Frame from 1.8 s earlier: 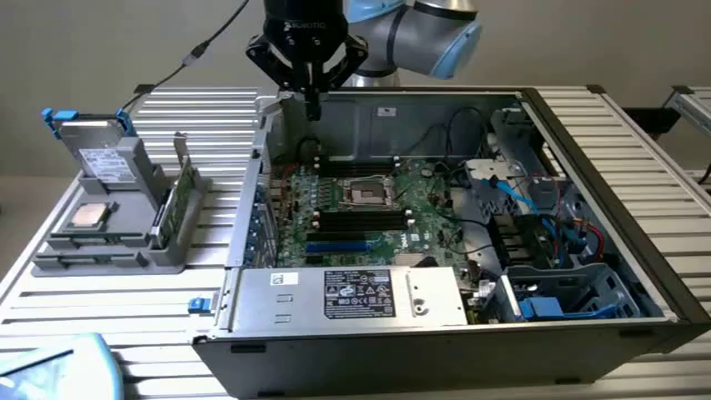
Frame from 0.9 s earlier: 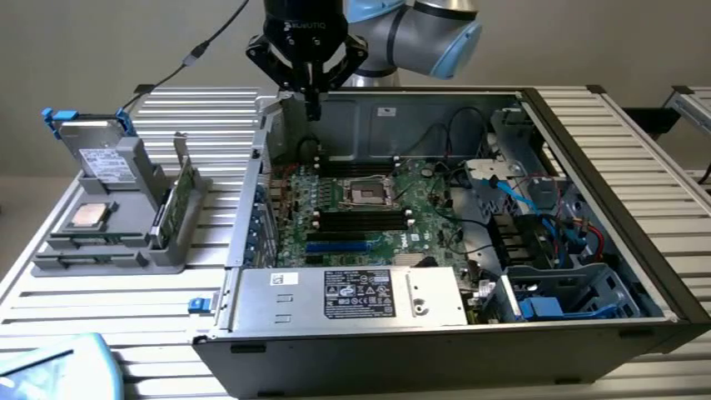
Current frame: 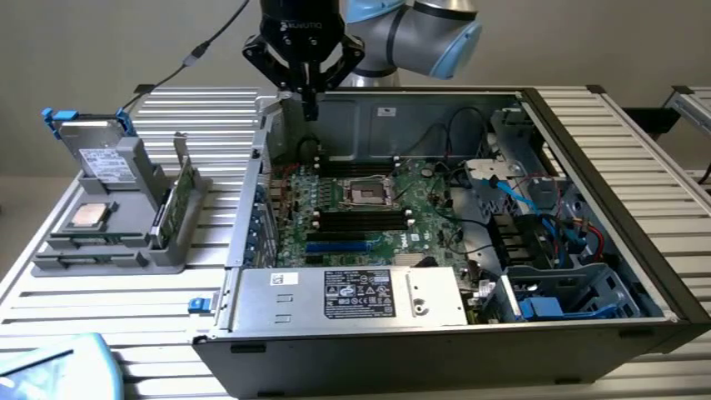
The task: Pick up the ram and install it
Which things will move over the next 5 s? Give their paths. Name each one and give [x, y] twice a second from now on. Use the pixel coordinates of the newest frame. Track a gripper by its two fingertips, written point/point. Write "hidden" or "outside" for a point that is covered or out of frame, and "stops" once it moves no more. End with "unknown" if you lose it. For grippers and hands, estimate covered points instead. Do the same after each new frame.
gripper: [311, 115]/[311, 115] [307, 115]/[307, 115] [302, 115]/[302, 115] [296, 115]/[296, 115] [290, 115]/[290, 115] [283, 115]/[283, 115] [271, 115]/[271, 115] [255, 116]/[255, 116] [242, 116]/[241, 116] [231, 116]/[231, 116] [217, 117]/[217, 117]

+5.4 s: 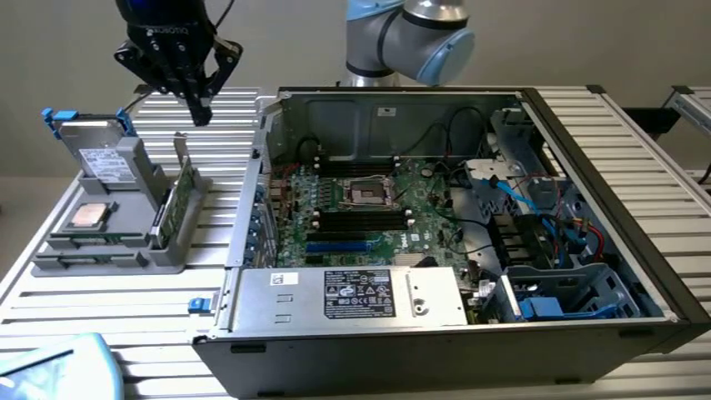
gripper: [204, 119]/[204, 119] [187, 124]/[187, 124] [170, 129]/[170, 129] [154, 135]/[154, 135] [140, 141]/[139, 141] [125, 147]/[125, 147] [112, 154]/[112, 154] [99, 160]/[99, 160] [88, 168]/[88, 168] [77, 176]/[76, 176] [69, 184]/[69, 184]

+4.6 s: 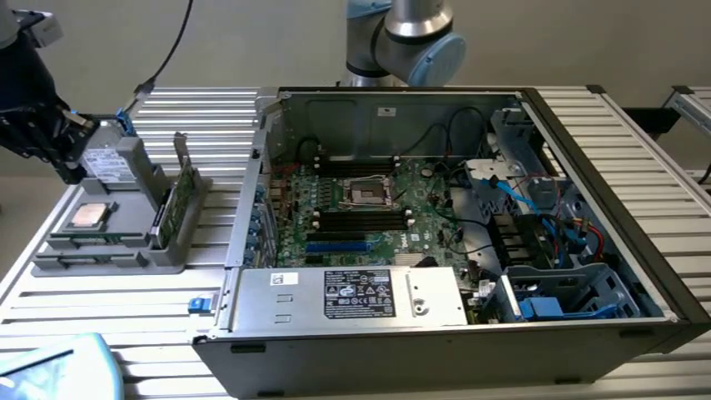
gripper: [75, 177]/[75, 177] [68, 186]/[67, 186] [66, 190]/[65, 190] stops

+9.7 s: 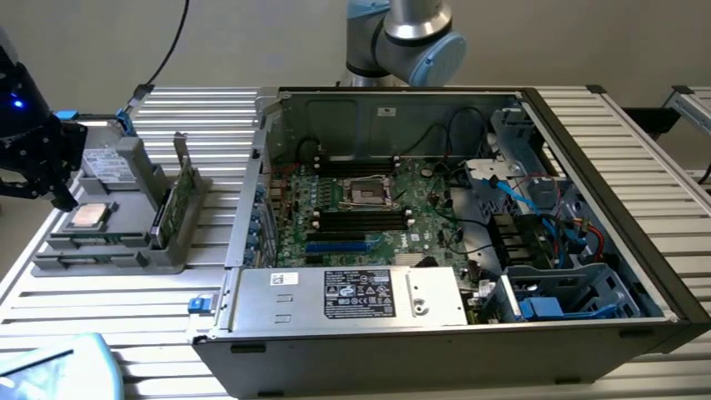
gripper: [66, 205]/[66, 205] [66, 206]/[66, 207] [67, 208]/[67, 208] [68, 209]/[68, 209] [69, 210]/[69, 210] [70, 210]/[70, 210] [71, 210]/[71, 210] [71, 209]/[71, 210] [73, 206]/[69, 214] stops

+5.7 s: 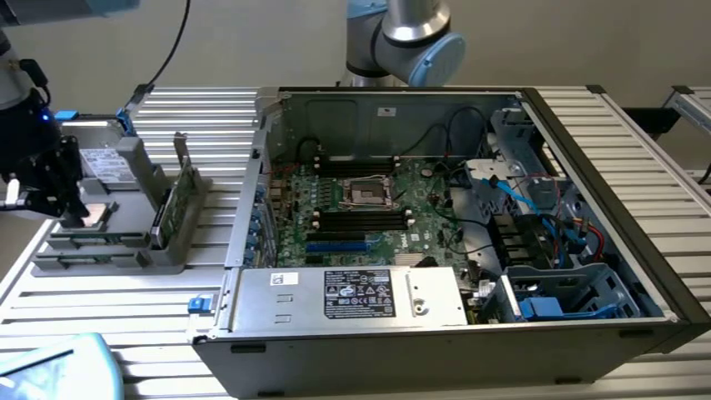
gripper: [79, 217]/[74, 225] [81, 221]/[76, 229] [83, 223]/[77, 236] [85, 227]/[79, 240] [87, 231]/[81, 244] [90, 235]/[84, 248] [92, 239]/[87, 252] stops

